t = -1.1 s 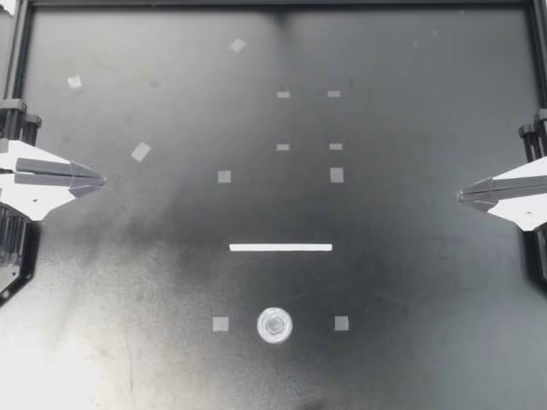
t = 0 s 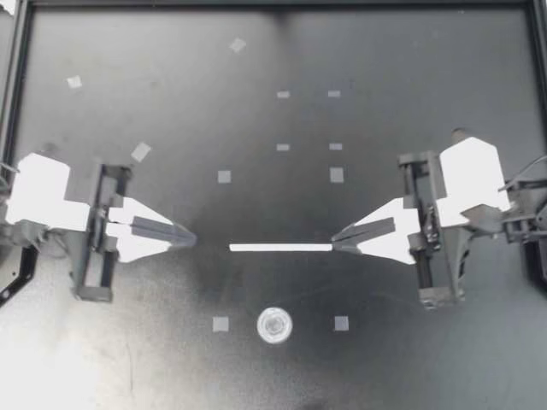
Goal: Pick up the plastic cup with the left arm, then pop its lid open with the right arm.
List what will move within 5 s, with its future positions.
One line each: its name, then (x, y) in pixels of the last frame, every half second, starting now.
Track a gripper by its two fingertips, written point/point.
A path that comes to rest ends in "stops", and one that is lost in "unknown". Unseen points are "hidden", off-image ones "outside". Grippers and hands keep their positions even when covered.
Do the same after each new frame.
clear plastic cup: (274, 324) (274, 324) (274, 324) (274, 324) (274, 324) (274, 324) (271, 323) (271, 324) (272, 327) (269, 326) (269, 280)
clear plastic lid: (274, 325) (274, 325) (274, 325) (274, 325) (274, 325) (274, 325) (272, 324) (276, 325) (281, 327) (280, 327) (277, 280)
robot's left gripper: (183, 238)/(183, 238) (211, 264)/(209, 274) (230, 271)/(222, 317) (245, 295)/(237, 341) (257, 301)/(248, 347) (266, 304)/(258, 351) (268, 304)/(261, 350) (269, 303)/(261, 349) (272, 309)/(266, 349) (265, 315)/(261, 340) (269, 296)/(267, 313)
robot's right gripper: (345, 227)/(345, 227) (320, 241)/(320, 241) (293, 281)/(293, 281) (291, 305)/(291, 305) (286, 314)/(286, 314) (284, 320)/(284, 319) (282, 322)/(282, 322) (285, 318)/(285, 318) (289, 317)/(289, 317) (292, 316)/(292, 316) (334, 297)/(336, 292)

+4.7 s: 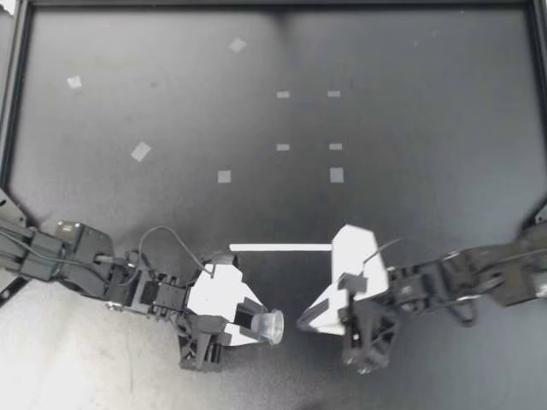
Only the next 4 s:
clear plastic cup: (268, 326) (271, 243) (276, 245) (276, 249) stops
clear plastic lid: (277, 327) (277, 243) (279, 244) (258, 248) (238, 251) (235, 250) stops
robot's left gripper: (264, 319)/(261, 335) (267, 237)/(267, 255) (270, 238)/(271, 257) (275, 242)/(276, 261) (276, 246)/(276, 265) stops
robot's right gripper: (303, 311)/(303, 311) (328, 291)/(330, 275) (320, 227)/(309, 221) (322, 241)/(303, 232) (368, 220)/(338, 192) (363, 234)/(363, 162) (353, 240)/(353, 170) stops

